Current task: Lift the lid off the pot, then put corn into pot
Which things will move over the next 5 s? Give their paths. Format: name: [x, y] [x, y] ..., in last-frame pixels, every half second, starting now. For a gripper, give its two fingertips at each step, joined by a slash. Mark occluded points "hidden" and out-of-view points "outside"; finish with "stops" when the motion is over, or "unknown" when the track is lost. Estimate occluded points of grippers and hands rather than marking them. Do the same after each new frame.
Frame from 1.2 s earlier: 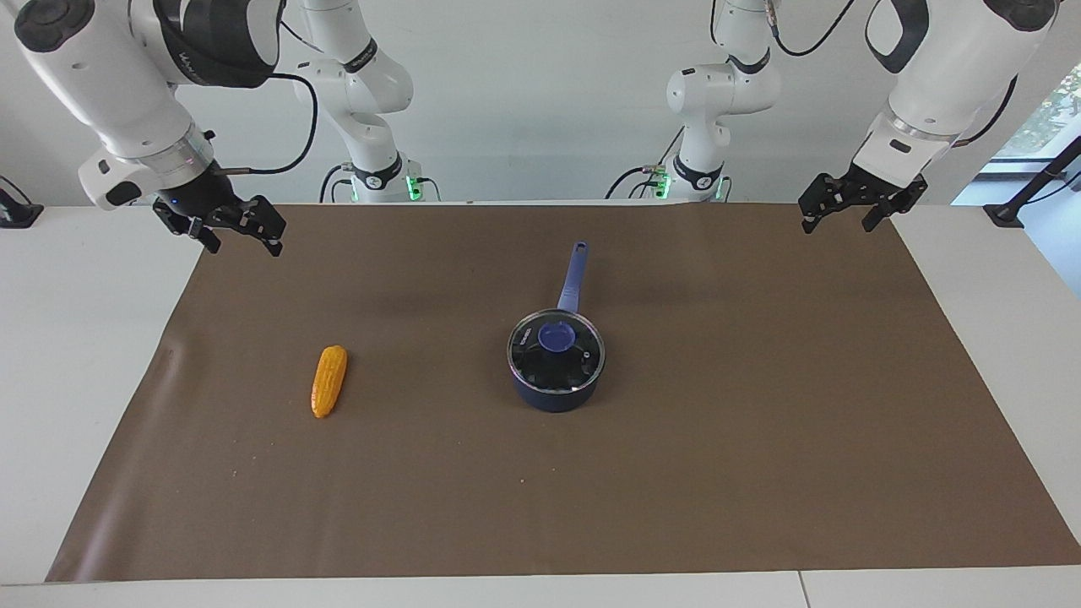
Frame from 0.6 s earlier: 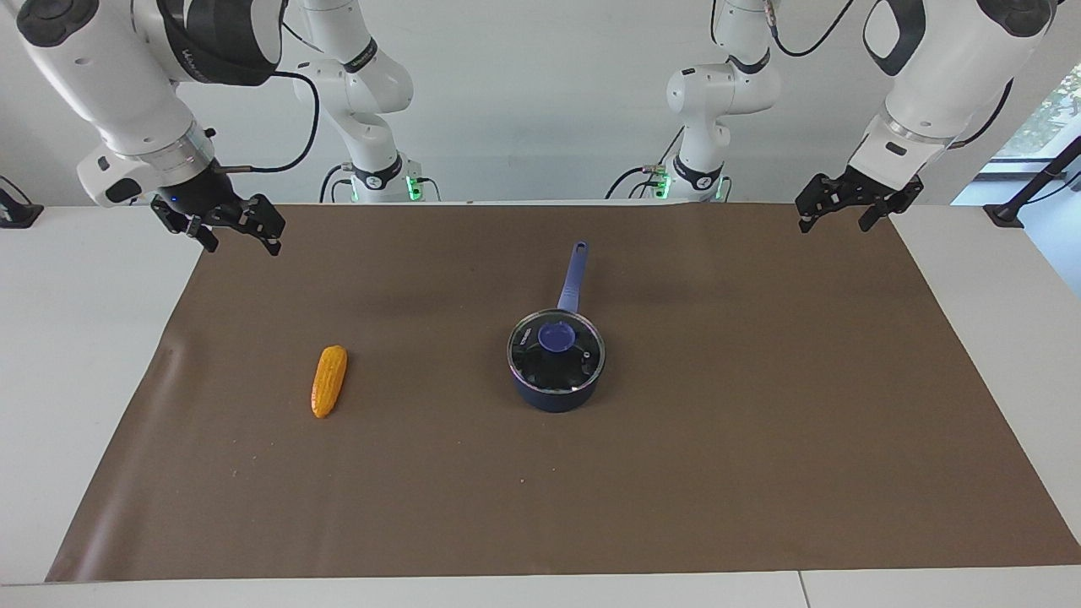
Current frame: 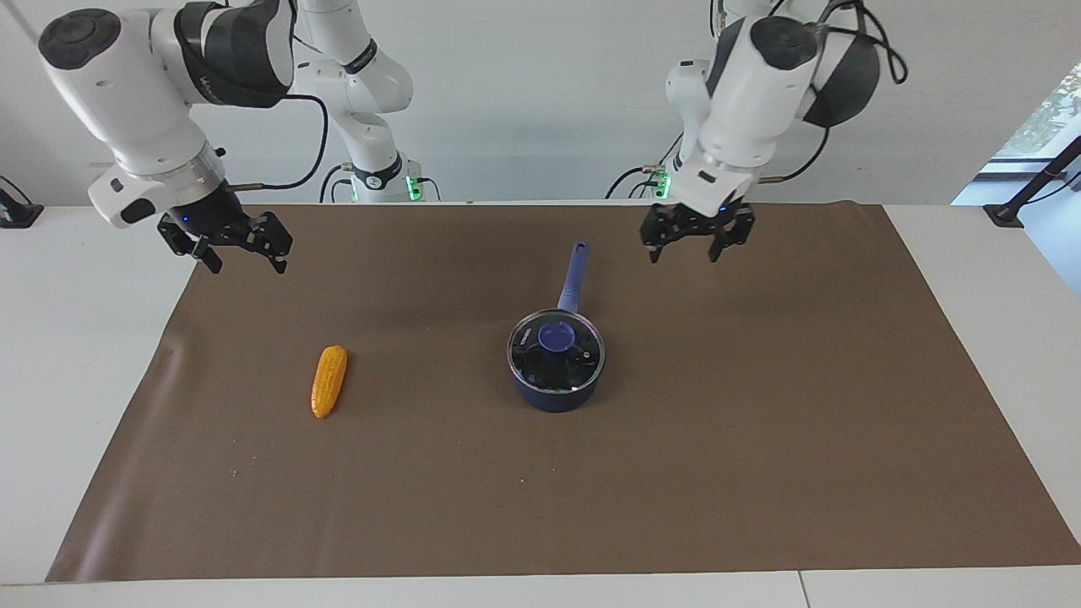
yellow corn cob: [329, 382] [329, 382] [329, 382] [331, 382] [339, 380] [348, 377] [350, 377] [361, 371] [407, 349] [526, 335] [560, 348]
glass lid with blue knob: [556, 350] [556, 350] [556, 350] [556, 350] [556, 350] [556, 350] [557, 349] [596, 343] [739, 325] [827, 345] [810, 364]
robot's left gripper: [656, 259]/[710, 258] [549, 326]/[601, 326] [529, 328]/[580, 330] [535, 335]/[585, 336] [534, 340]/[584, 341] [534, 339]/[580, 340] [539, 340]/[573, 342] [544, 332]/[579, 332] [716, 312]/[753, 308] [826, 343]/[858, 339] [802, 355]/[834, 355]
robot's right gripper: [220, 269]/[280, 269] [310, 355]/[359, 352] [310, 369]/[355, 368] [317, 371]/[347, 370] [325, 367]/[345, 366] [340, 364]/[361, 363] [340, 364]/[361, 363] [340, 364]/[361, 363] [392, 336]/[414, 336] [538, 315]/[559, 316] [548, 343]/[568, 344]

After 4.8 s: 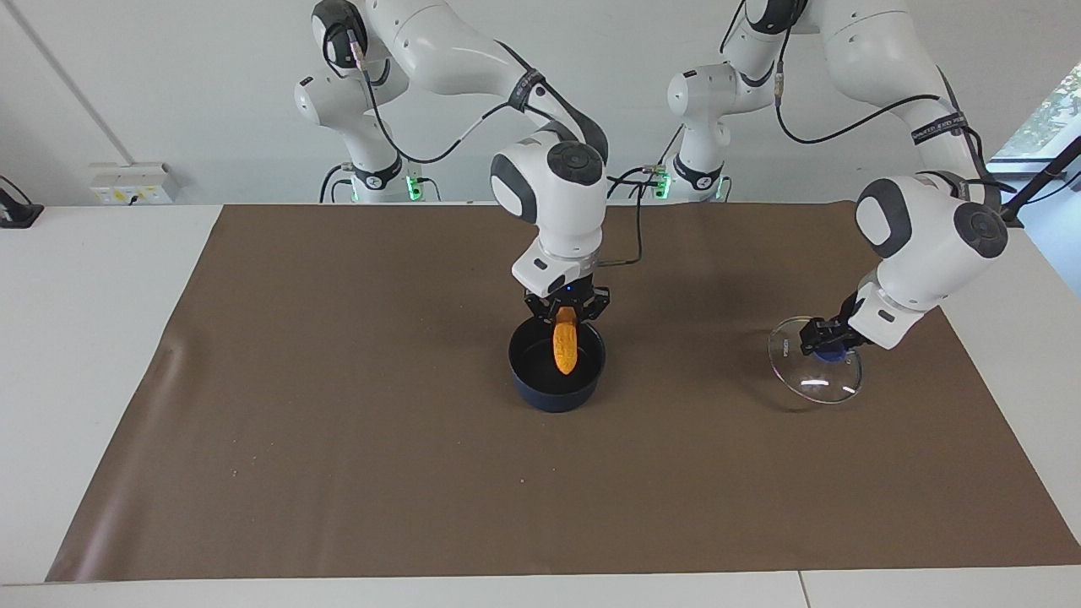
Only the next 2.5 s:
yellow corn cob: [566, 341] [553, 356] stops
robot's left gripper: [807, 352]/[839, 351] [796, 359]/[827, 360] [791, 362]/[823, 364] [801, 344]/[850, 347] [815, 270]/[869, 266] [794, 246]/[848, 242]
robot's right gripper: [553, 330]/[574, 330] [541, 346]/[562, 347] [482, 330]/[534, 334] [307, 271]/[371, 272] [253, 247]/[314, 247] [230, 251]/[292, 252]

